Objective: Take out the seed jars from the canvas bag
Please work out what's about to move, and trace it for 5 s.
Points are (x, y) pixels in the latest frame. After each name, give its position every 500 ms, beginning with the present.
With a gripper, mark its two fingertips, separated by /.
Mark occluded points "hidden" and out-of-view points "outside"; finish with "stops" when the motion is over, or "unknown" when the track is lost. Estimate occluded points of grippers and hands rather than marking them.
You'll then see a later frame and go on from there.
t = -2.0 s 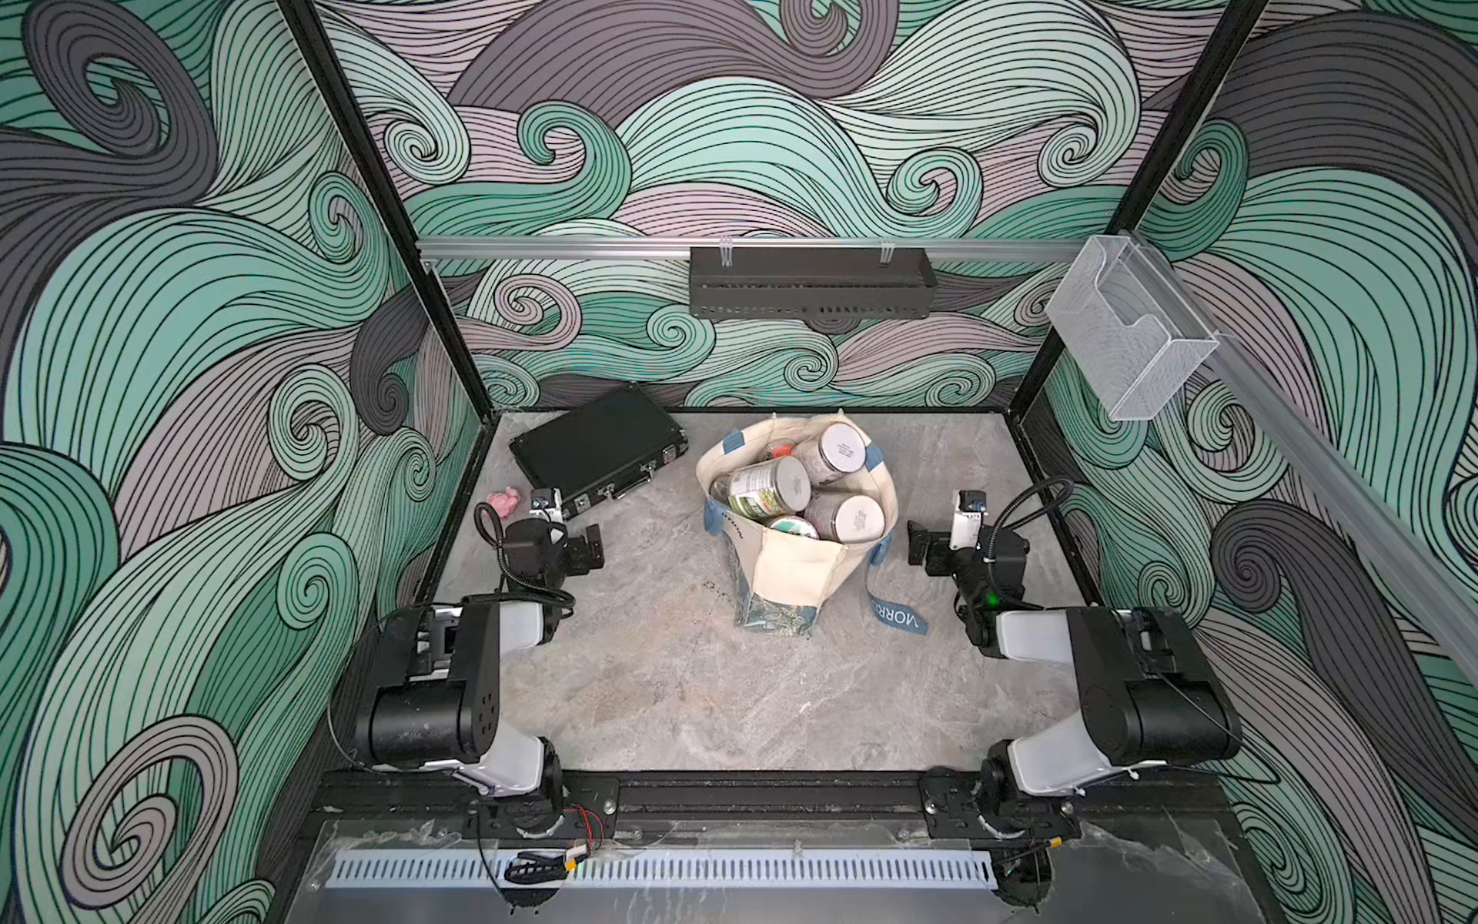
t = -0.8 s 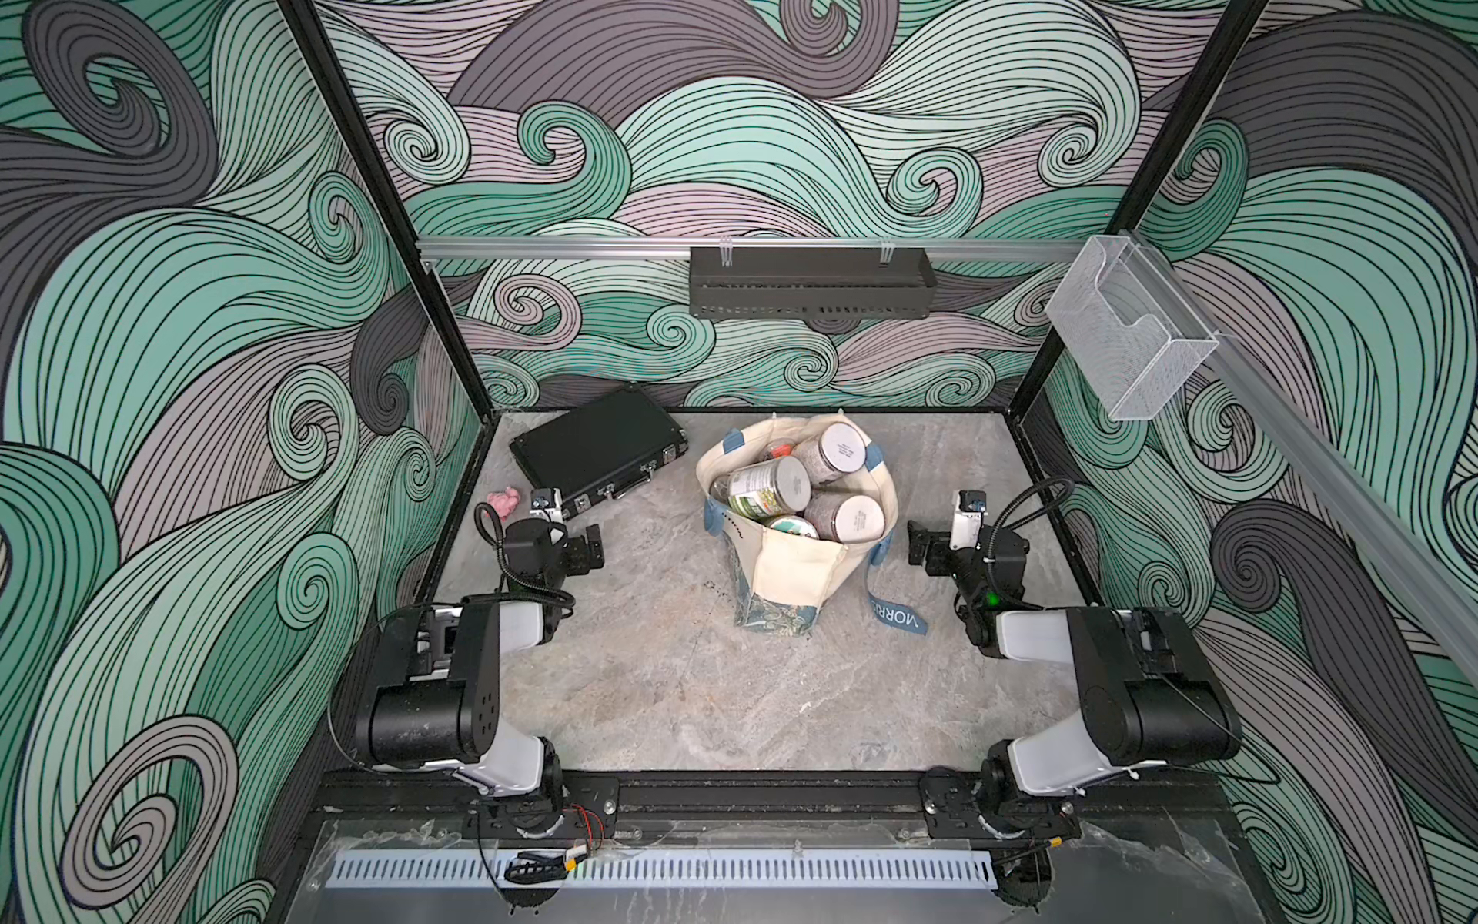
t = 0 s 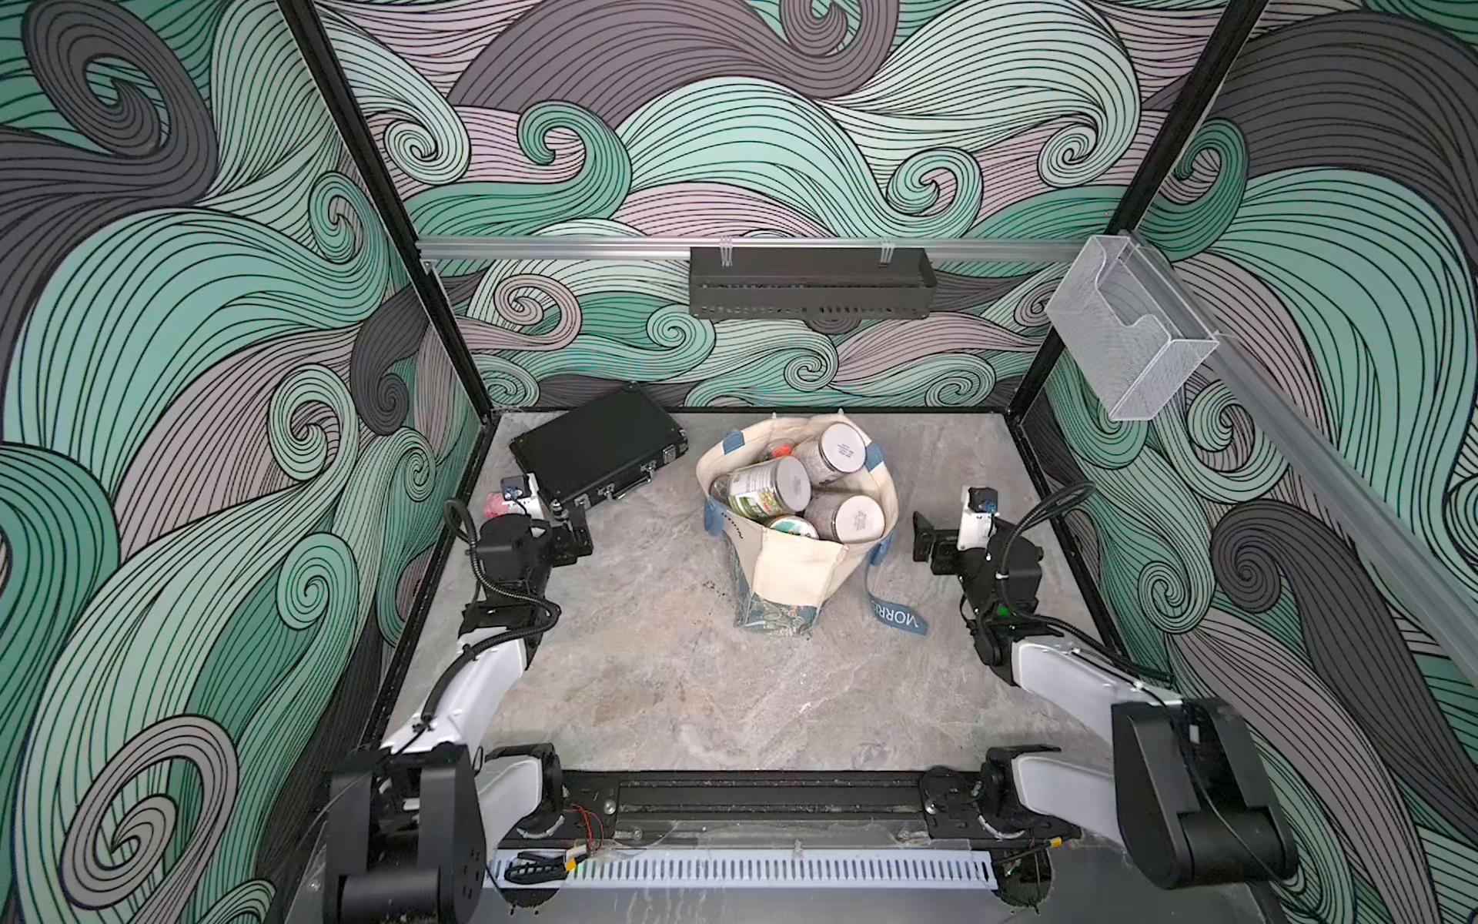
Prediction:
large jar with green and white label: (769, 487) (769, 487) (769, 487) (769, 487) (769, 487) (770, 487) (774, 488) (775, 491) (775, 492) (790, 483) (847, 459)
robot's left gripper: (523, 518)/(582, 508) (523, 435)/(585, 429) (553, 471)/(611, 466) (594, 490)/(640, 473) (640, 447)/(683, 433) (663, 493)/(704, 478) (666, 493)/(706, 479) (669, 499)/(709, 484) (671, 495)/(710, 480) stops
robot's right gripper: (917, 515)/(976, 514) (960, 485)/(1023, 491) (948, 488)/(997, 503) (838, 473)/(876, 485) (788, 479)/(833, 494) (783, 469)/(830, 487) (781, 459)/(826, 482) (772, 468)/(815, 493) (767, 474)/(802, 495) (783, 466)/(821, 487) (870, 431)/(915, 449)

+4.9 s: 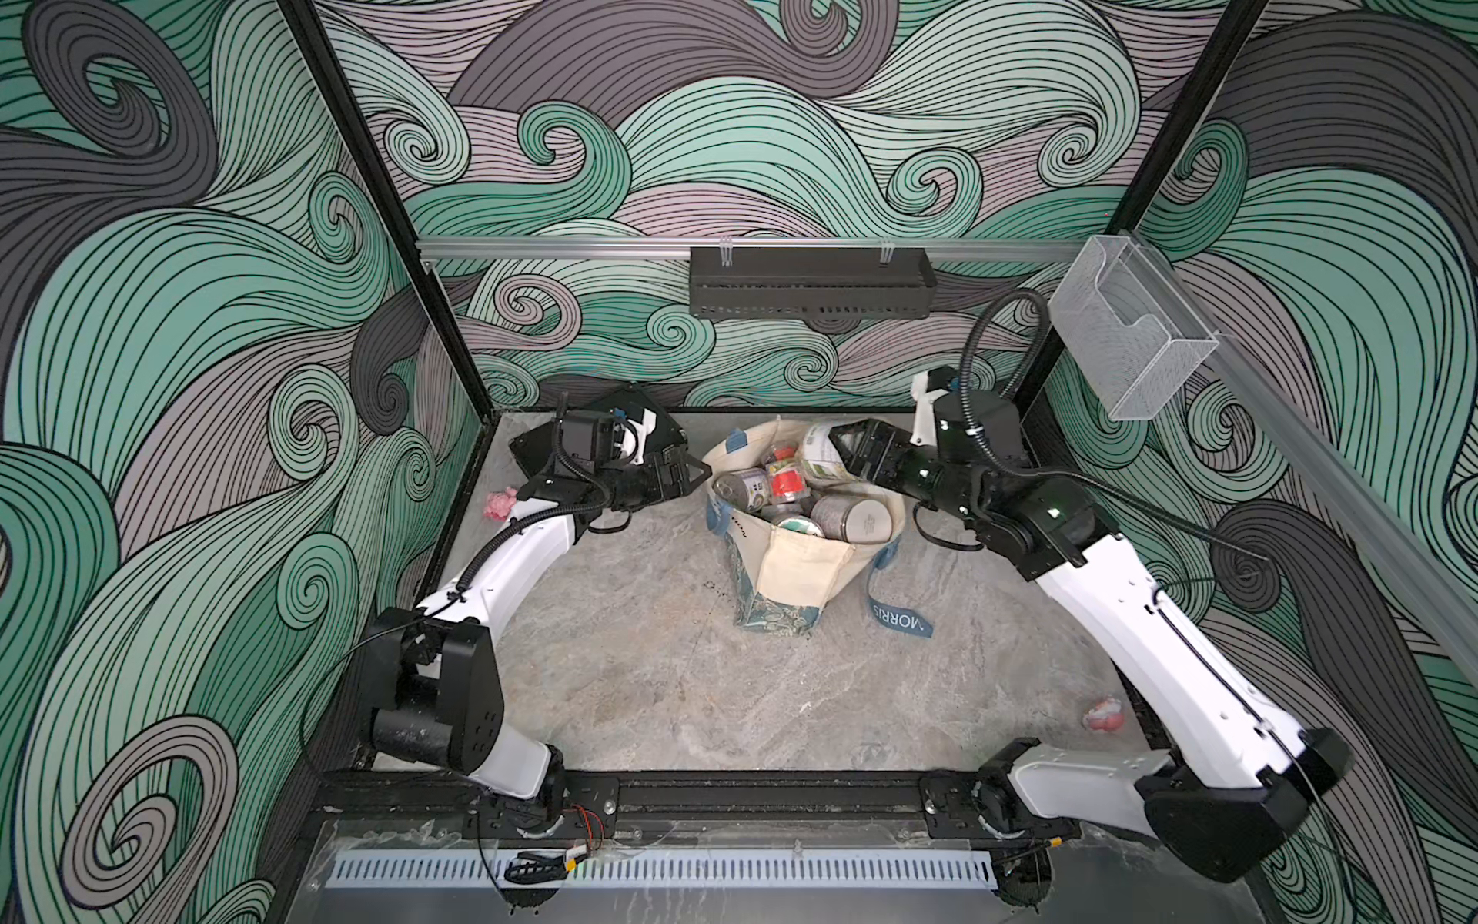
large jar with green and white label: (836, 455) (892, 475) (948, 495) (968, 495) (981, 488) (970, 466) (942, 433) (916, 421) (891, 441) (868, 467) (889, 471)
robot's left gripper: (671, 485)/(710, 472) (674, 486)/(713, 473) (675, 486)/(714, 473) (676, 486)/(715, 474) (677, 487)/(716, 474) (677, 487)/(715, 474) (672, 482)/(713, 471) (664, 464)/(704, 465) (665, 454)/(698, 460) (667, 394)/(707, 398) (661, 437)/(711, 437)
robot's right gripper: (841, 435)/(885, 452) (969, 446)/(1021, 470) (977, 483)/(1027, 509) (954, 477)/(998, 499) (977, 469)/(1019, 491) (970, 466)/(1011, 491) (1002, 395)/(1032, 434) (890, 396)/(886, 437) (884, 404)/(872, 441) (890, 447)/(888, 467) (894, 448)/(933, 465)

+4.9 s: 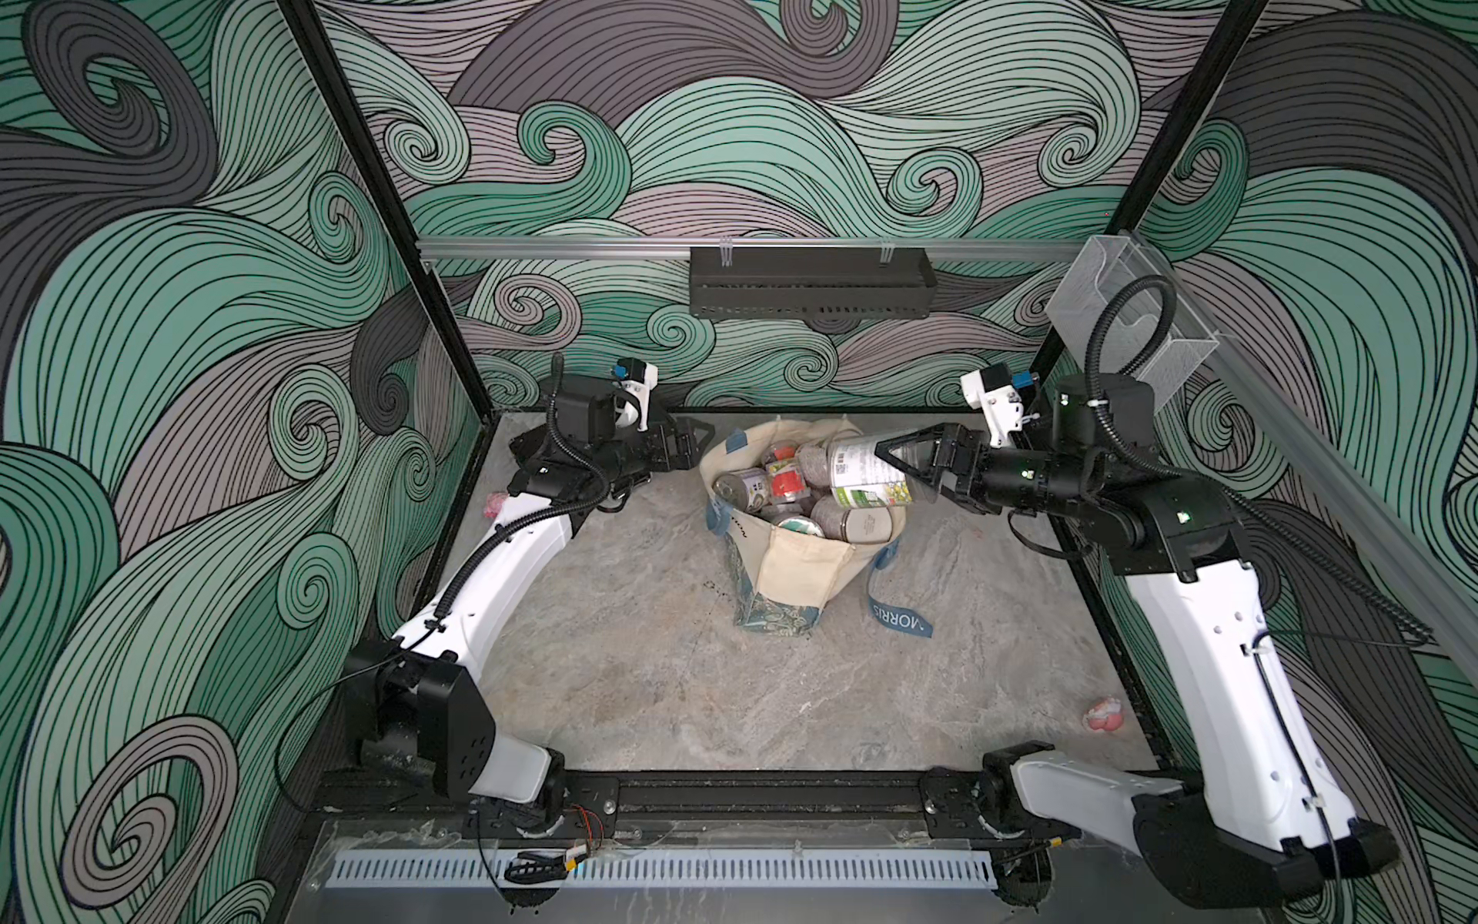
large jar with green and white label: (868, 471) (972, 469) (986, 483) stops
clear jar with pale lilac lid: (834, 460) (834, 460) (834, 460) (834, 460) (834, 460) (834, 460) (834, 460) (830, 462) (824, 460) (831, 441) (924, 459)
robot's left gripper: (664, 431)/(713, 430) (664, 445)/(714, 444) (667, 450)/(716, 447) (679, 461)/(725, 456) (692, 468)/(737, 466) stops
robot's right gripper: (885, 452)/(914, 470) (961, 453)/(1019, 463) (972, 467)/(1019, 479) (974, 458)/(1027, 479) (955, 447)/(1011, 474) (866, 446)/(917, 467) (835, 455)/(882, 478) (821, 449)/(866, 475) (817, 440)/(853, 464) (831, 421)/(869, 444) (914, 439)/(957, 462)

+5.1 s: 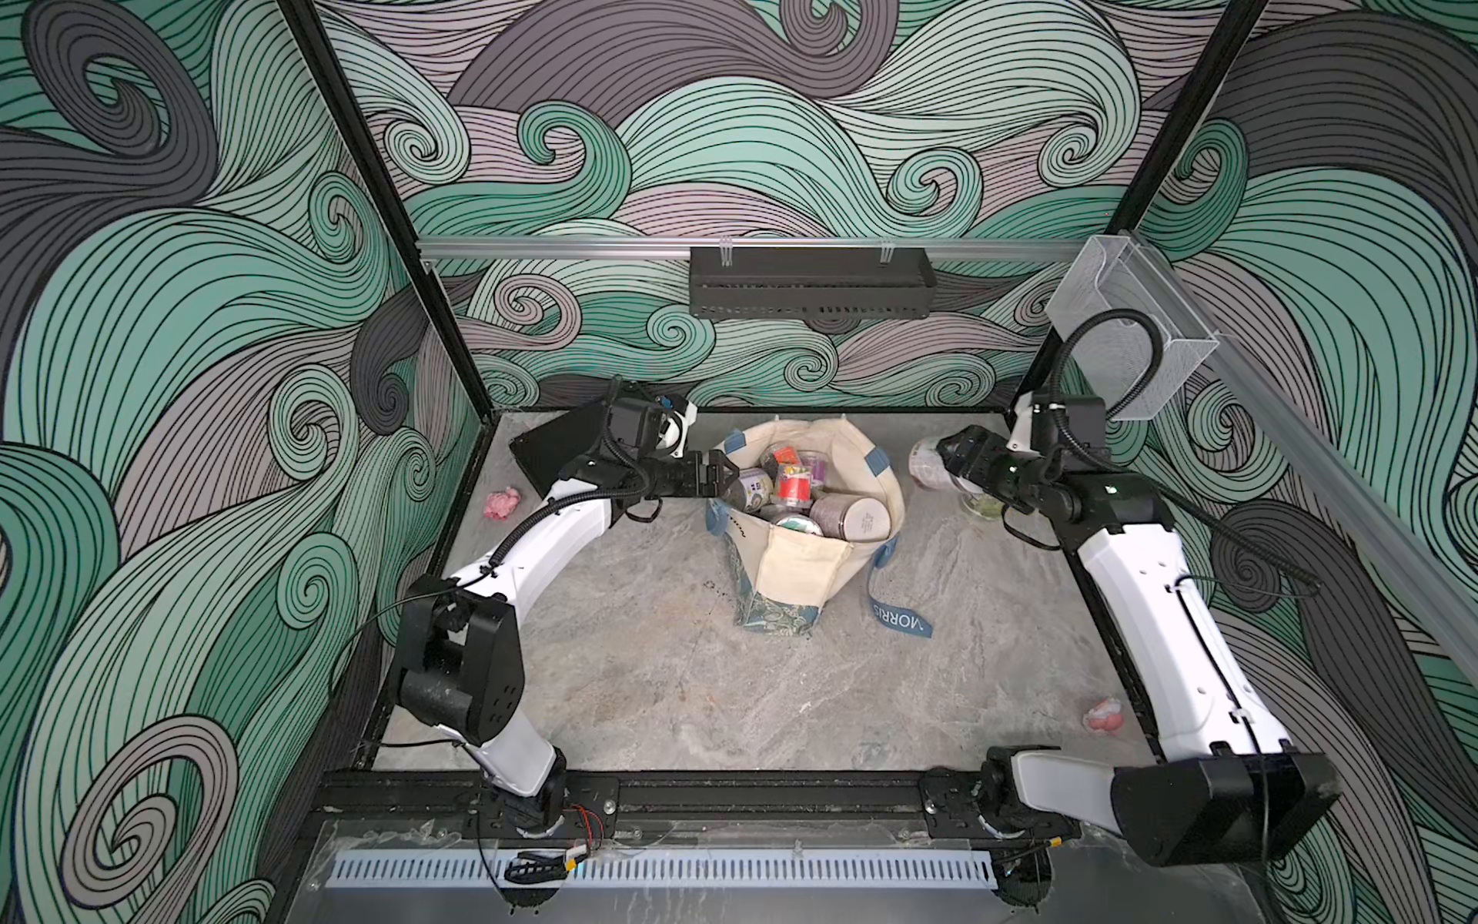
clear jar with pale lilac lid: (942, 462) (991, 519) (1006, 533) stops
robot's right gripper: (945, 448)/(990, 473) (999, 507)/(1049, 536) (1000, 506)/(1052, 536) (1002, 483)/(1058, 519) (867, 473)/(916, 488) (834, 510)/(884, 515) (837, 511)/(894, 510) (832, 515)/(887, 514) (823, 532)/(876, 530) (826, 519)/(874, 519) (846, 497)/(896, 501)

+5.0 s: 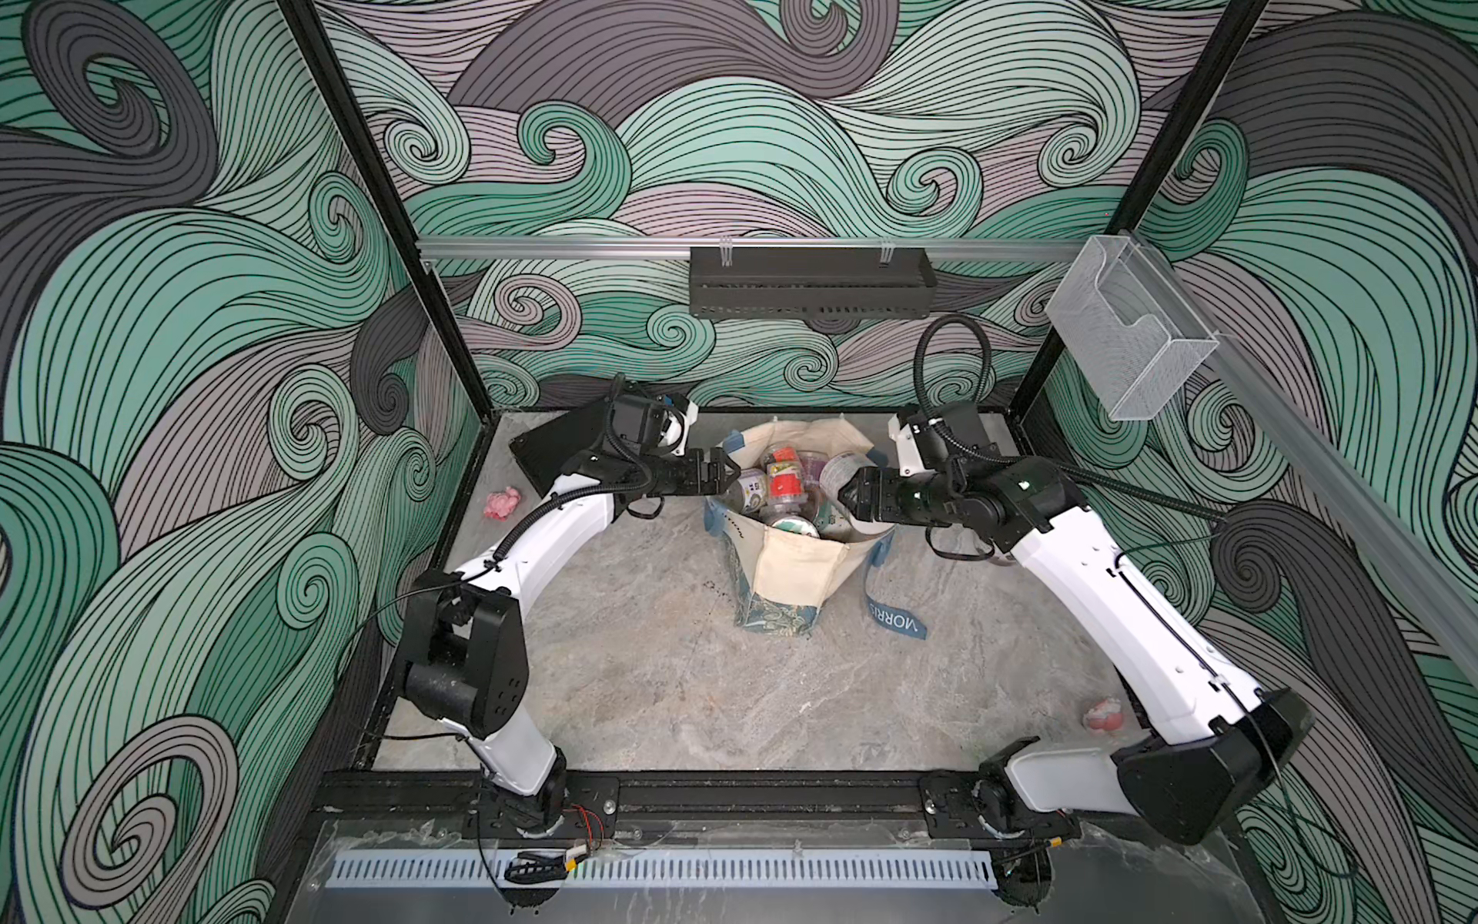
clear jar of dark seeds with white lid: (854, 492) (941, 479) (988, 566) (1015, 583) (1029, 590) (1030, 586) (1025, 584) (1025, 584) (1025, 584) hidden hidden
robot's left gripper: (693, 475)/(739, 472) (693, 475)/(739, 472) (693, 475)/(739, 472) (693, 475)/(739, 472) (693, 475)/(739, 472) (693, 475)/(739, 472) (693, 474)/(739, 472) (687, 467)/(734, 465) (674, 463)/(721, 459) (677, 469)/(722, 464) (667, 464)/(710, 455)
robot's right gripper: (849, 495)/(899, 500) (934, 475)/(982, 498) (968, 544)/(1010, 583) (1004, 563)/(1039, 610) (1018, 578)/(1042, 627) (1021, 553)/(1044, 612) (1039, 539)/(1067, 600) (982, 497)/(1030, 544) (855, 472)/(900, 489) (780, 469)/(827, 466) (767, 471)/(809, 467)

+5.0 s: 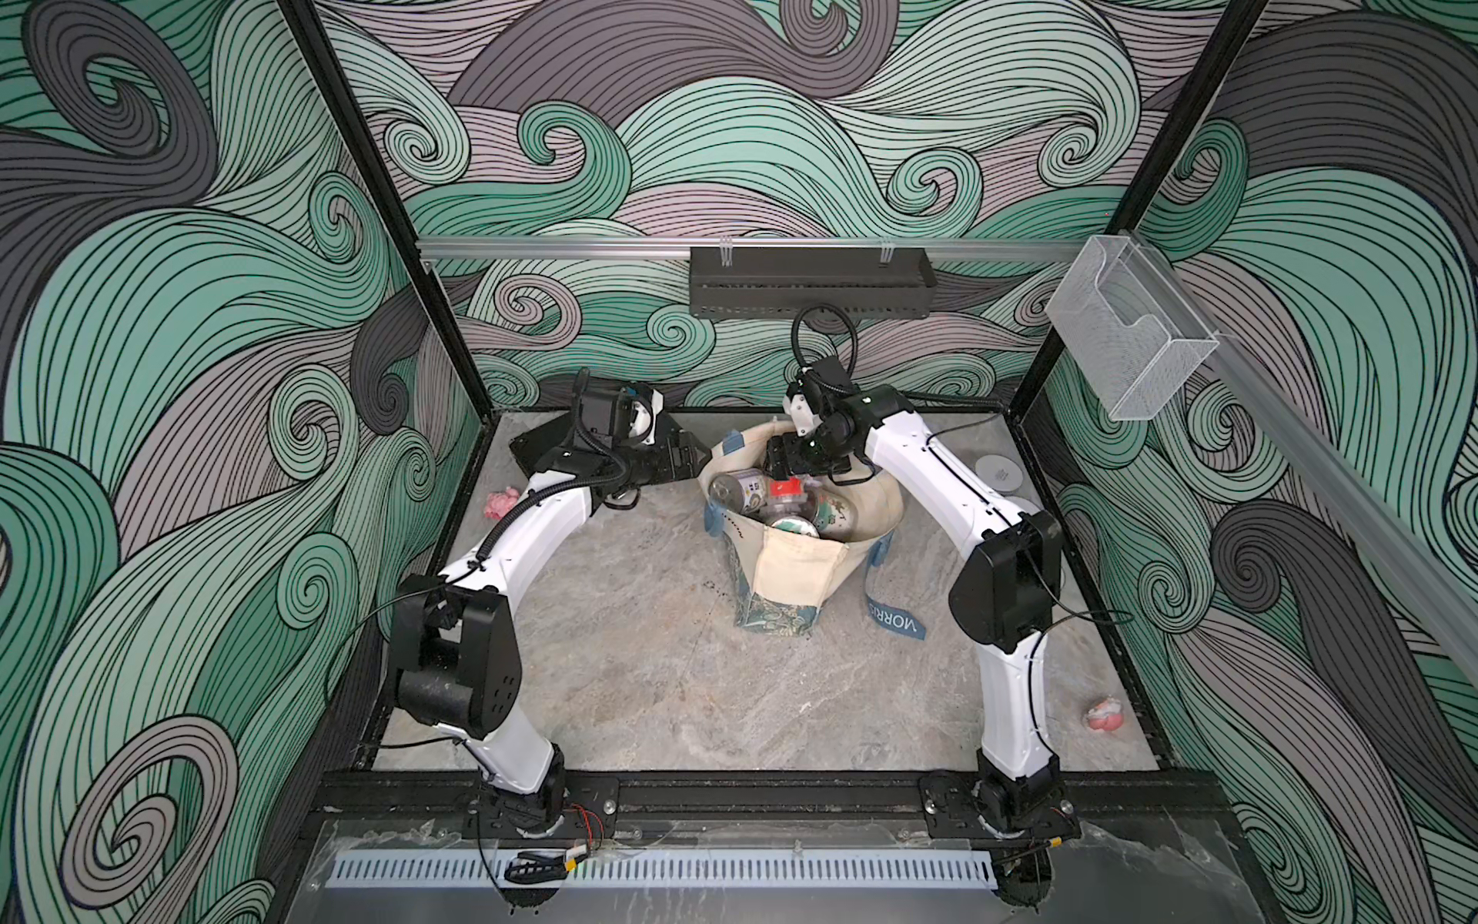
small clear jar with red lid: (785, 497) (785, 497) (785, 494) (785, 497) (783, 494) (787, 462) (821, 450) (821, 453) (805, 465) (789, 476) (787, 478)
robot's left gripper: (667, 465)/(711, 455) (668, 463)/(711, 453) (668, 461)/(712, 451) (668, 459)/(712, 449) (668, 457)/(711, 447) (668, 456)/(711, 447) (667, 445)/(712, 438) (745, 465)/(797, 486) (743, 481)/(798, 500) (756, 472)/(816, 496) (759, 471)/(814, 492)
robot's right gripper: (768, 471)/(811, 467) (767, 475)/(804, 472) (778, 454)/(816, 453) (763, 476)/(804, 475) (769, 473)/(799, 474) (785, 439)/(815, 442) (836, 422)/(855, 440) (835, 431)/(838, 458) (820, 438)/(819, 467) (801, 453)/(801, 484) (798, 456)/(797, 488)

